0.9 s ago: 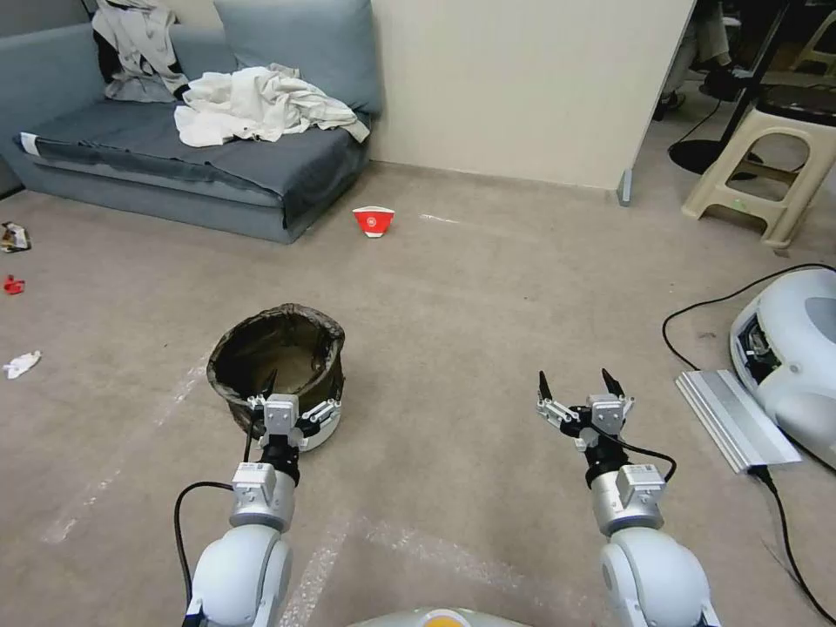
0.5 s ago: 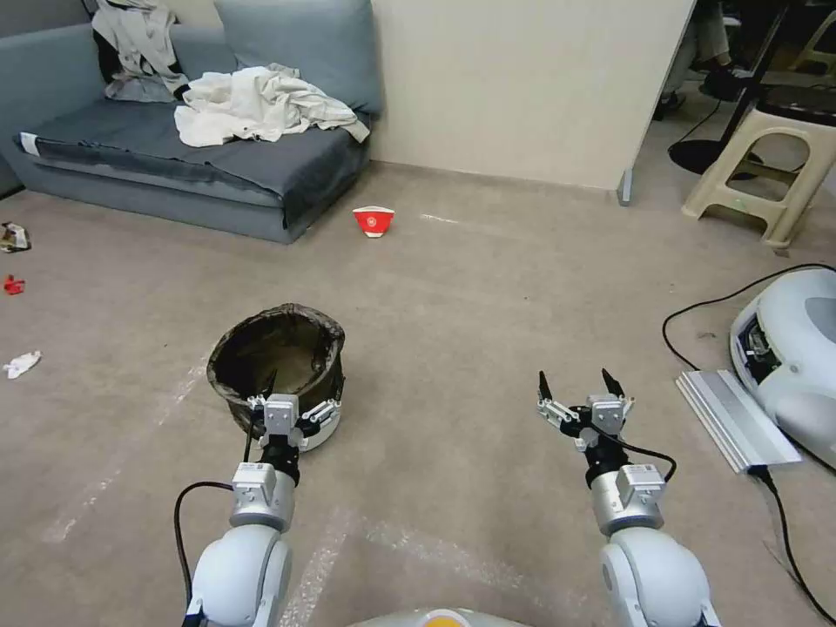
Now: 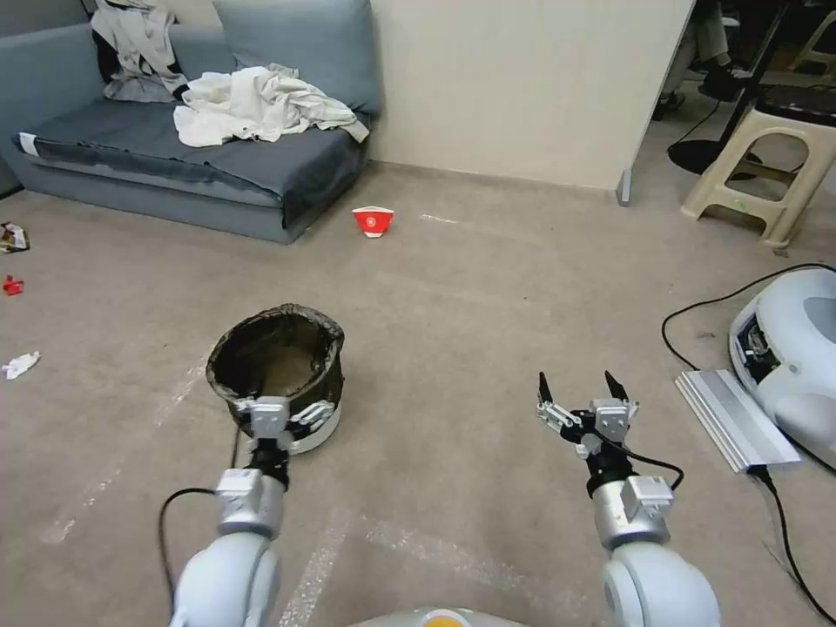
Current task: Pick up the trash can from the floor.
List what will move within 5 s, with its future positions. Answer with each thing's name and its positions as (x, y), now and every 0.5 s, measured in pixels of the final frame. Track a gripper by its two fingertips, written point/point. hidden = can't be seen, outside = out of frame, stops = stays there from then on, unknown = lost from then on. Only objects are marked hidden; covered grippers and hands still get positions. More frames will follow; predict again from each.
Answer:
trash can with black liner: (278, 376) (278, 376) (282, 375) (327, 363) (372, 356) (387, 363) (385, 396) stops
robot's left gripper: (260, 371)/(322, 373) (168, 368)/(254, 366) (157, 376)/(245, 372) (157, 375)/(245, 371) (155, 376)/(243, 371) (155, 376)/(243, 371) (157, 377)/(244, 372) (171, 346)/(250, 344) (244, 343)/(303, 343) (288, 360)/(340, 357) (307, 386)/(355, 378)
robot's right gripper: (609, 368)/(543, 368) (628, 374)/(554, 369) (628, 373)/(554, 369) (631, 373)/(557, 367) (631, 372)/(557, 366) (630, 373)/(556, 367) (628, 374)/(555, 369) (627, 375)/(555, 369) (621, 378)/(550, 375) (614, 389)/(546, 385) (613, 391)/(545, 389)

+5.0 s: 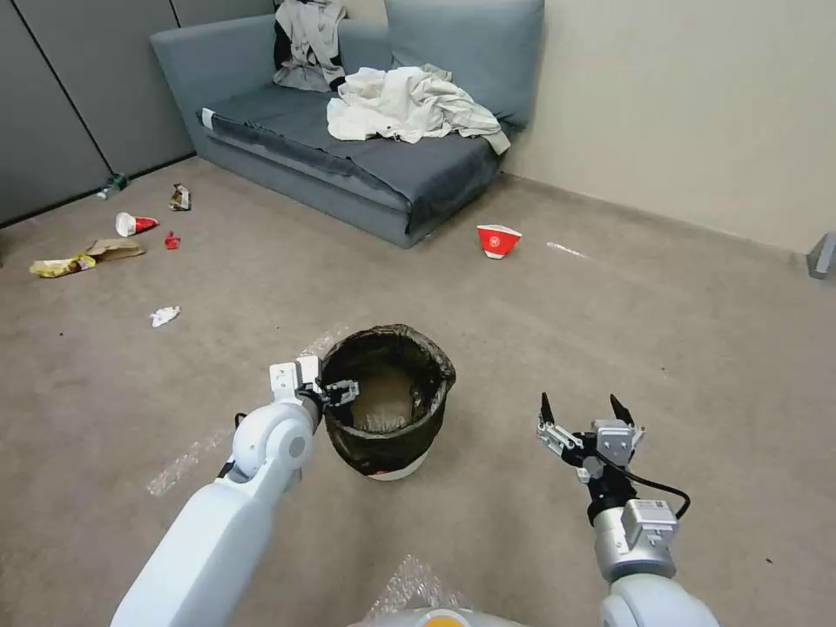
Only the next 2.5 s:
trash can with black liner: (384, 401) (384, 401) (385, 401) (384, 396) (383, 387) (381, 378)
robot's left gripper: (307, 386)/(355, 378) (310, 393)/(353, 386) (325, 394)/(341, 391) (335, 377)/(336, 377) (332, 353)/(333, 353) (318, 349)/(319, 349)

